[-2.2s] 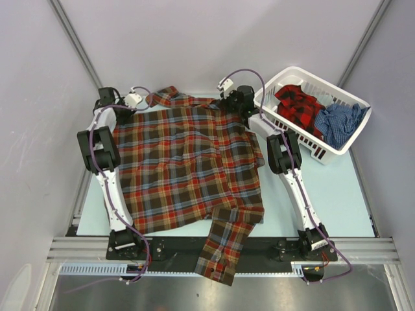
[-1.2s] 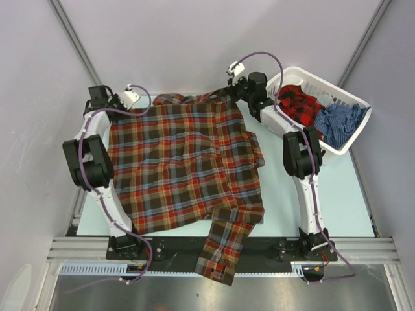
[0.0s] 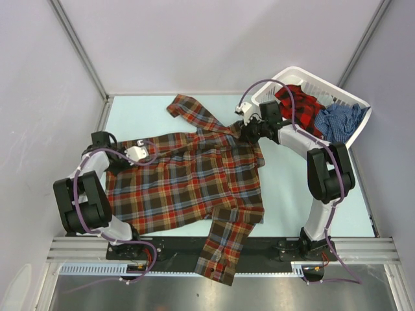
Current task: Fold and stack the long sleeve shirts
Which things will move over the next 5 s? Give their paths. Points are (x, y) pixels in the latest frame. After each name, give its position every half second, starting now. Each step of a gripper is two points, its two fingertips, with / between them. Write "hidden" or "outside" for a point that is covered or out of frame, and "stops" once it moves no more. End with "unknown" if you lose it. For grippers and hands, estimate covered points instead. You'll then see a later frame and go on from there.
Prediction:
robot's left gripper: (123, 167)/(123, 169) (116, 143)/(125, 157) (120, 125)/(133, 137) (116, 141)/(125, 149) (149, 127)/(158, 138) (154, 122)/(169, 132) (130, 126)/(148, 134) (127, 127)/(146, 135) (126, 110)/(146, 122) (167, 128)/(183, 147) (188, 126)/(200, 140)
robot's right gripper: (240, 139)/(240, 139) (235, 129)/(245, 118) (216, 122)/(225, 115) (231, 149)/(236, 144) (231, 139)/(238, 134) (208, 112)/(220, 102) (187, 128)/(198, 115) (196, 112)/(196, 112) (198, 79)/(198, 79) (210, 113)/(210, 113) (212, 122)/(212, 122)

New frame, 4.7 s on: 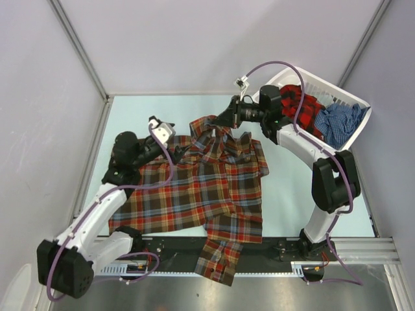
brown plaid long sleeve shirt: (193, 188) (193, 188) (192, 190) (191, 190) (191, 190) (191, 190) (191, 190) (191, 190) (191, 189) (190, 184) (189, 178)
robot's left gripper: (176, 125)/(191, 144) (196, 128)/(196, 128) (205, 184)/(205, 184) (210, 224)/(210, 224) (183, 163)/(183, 163) (145, 172)/(145, 172) (118, 156)/(132, 160) (112, 137)/(124, 143) (119, 143)/(123, 146) (116, 134)/(116, 134) (109, 128)/(123, 134)
robot's right gripper: (212, 122)/(212, 122) (212, 127)/(212, 127) (238, 131)/(242, 124) (234, 144)/(237, 142) (240, 148)/(244, 147) (243, 149)/(248, 147) (239, 131)/(246, 123) (242, 140)/(246, 132) (244, 139)/(244, 138) (243, 121)/(243, 121) (237, 128)/(245, 117)

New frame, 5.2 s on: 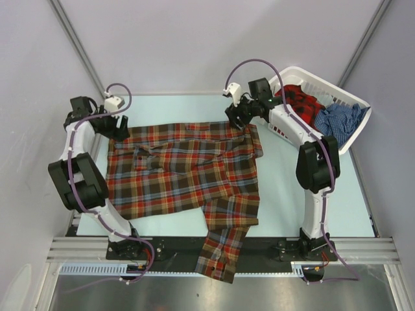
brown plaid long sleeve shirt: (189, 178) (189, 178) (189, 178) (189, 178) (189, 178) (189, 178) (189, 178) (189, 178) (189, 178) (189, 176) (189, 168)
robot's left gripper: (117, 129)/(130, 135) (134, 148)/(145, 151) (143, 151)/(145, 151) (140, 138)/(140, 138) (136, 136)/(136, 136) (123, 147)/(135, 153) (130, 199)/(137, 209) (125, 212)/(129, 224) (121, 221)/(122, 225) (120, 207)/(120, 207) (119, 196)/(119, 196)
robot's right gripper: (230, 126)/(237, 116) (229, 147)/(235, 140) (231, 145)/(233, 142) (233, 141)/(233, 141) (230, 134)/(232, 133) (237, 143)/(244, 136) (255, 183)/(259, 176) (253, 219)/(254, 205) (248, 217)/(248, 212) (245, 196)/(245, 196) (246, 171)/(246, 171)

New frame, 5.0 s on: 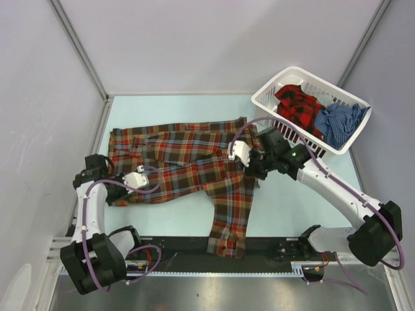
brown plaid long sleeve shirt: (189, 168) (190, 161) (190, 159) (190, 158) (190, 157) (190, 157) (190, 157) (190, 157) (190, 157) (191, 164) (190, 165)
robot's left gripper: (119, 197)/(119, 197) (115, 172)/(115, 172) (117, 165)/(117, 165) (118, 161)/(118, 161) (120, 161)/(120, 161) (117, 154)/(121, 157) (121, 164)/(129, 173) (119, 180)/(126, 191) (118, 185)/(118, 185) (118, 194)/(118, 194) (124, 152)/(135, 173)
robot's right gripper: (246, 173)/(246, 173) (240, 143)/(240, 143) (238, 139)/(238, 139) (237, 132)/(237, 132) (237, 135)/(237, 135) (233, 138)/(239, 128) (251, 150)/(256, 145) (253, 169)/(257, 166) (255, 169)/(255, 169) (261, 178)/(261, 178) (256, 196)/(261, 184)

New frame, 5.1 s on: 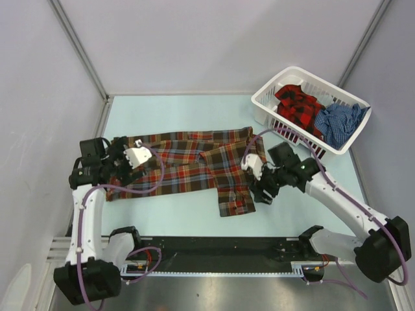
robot's left gripper: (125, 151)/(137, 172) (131, 139)/(148, 157) (156, 150)/(165, 171) (205, 164)/(210, 187) (216, 160)/(216, 160) (206, 96)/(206, 96) (209, 93)/(209, 93) (186, 137)/(186, 137) (167, 156)/(167, 156) (150, 153)/(149, 160) (134, 129)/(139, 138)
robot's right gripper: (256, 200)/(260, 187) (251, 214)/(250, 204) (237, 189)/(237, 189) (229, 169)/(229, 169) (230, 159)/(230, 159) (241, 141)/(247, 135) (243, 153)/(249, 148) (245, 168)/(250, 166) (246, 174)/(249, 172) (246, 175)/(250, 173) (240, 183)/(245, 180)

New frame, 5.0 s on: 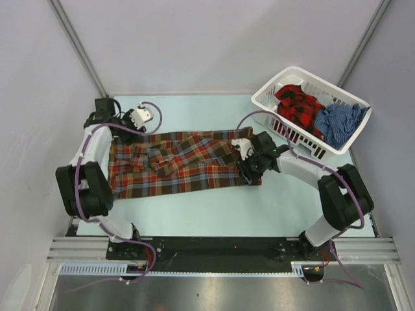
brown plaid long sleeve shirt: (185, 162) (184, 162) (176, 161) (165, 159) (165, 159) (165, 159) (165, 159) (165, 159) (169, 160) (184, 162) (201, 167)
robot's left gripper: (134, 129)/(139, 138) (134, 131)/(140, 136) (124, 148)/(124, 148) (115, 168)/(117, 169) (115, 162)/(120, 165) (116, 167)/(121, 170) (115, 167)/(121, 171) (110, 155)/(121, 159) (107, 153)/(120, 156) (107, 154)/(123, 161) (127, 150)/(142, 166)
robot's right gripper: (240, 183)/(245, 180) (234, 172)/(238, 169) (227, 155)/(230, 151) (223, 138)/(230, 130) (225, 146)/(234, 145) (216, 149)/(221, 150) (230, 140)/(231, 140) (193, 178)/(201, 180) (176, 185)/(179, 186) (204, 184)/(204, 184) (244, 181)/(244, 181)

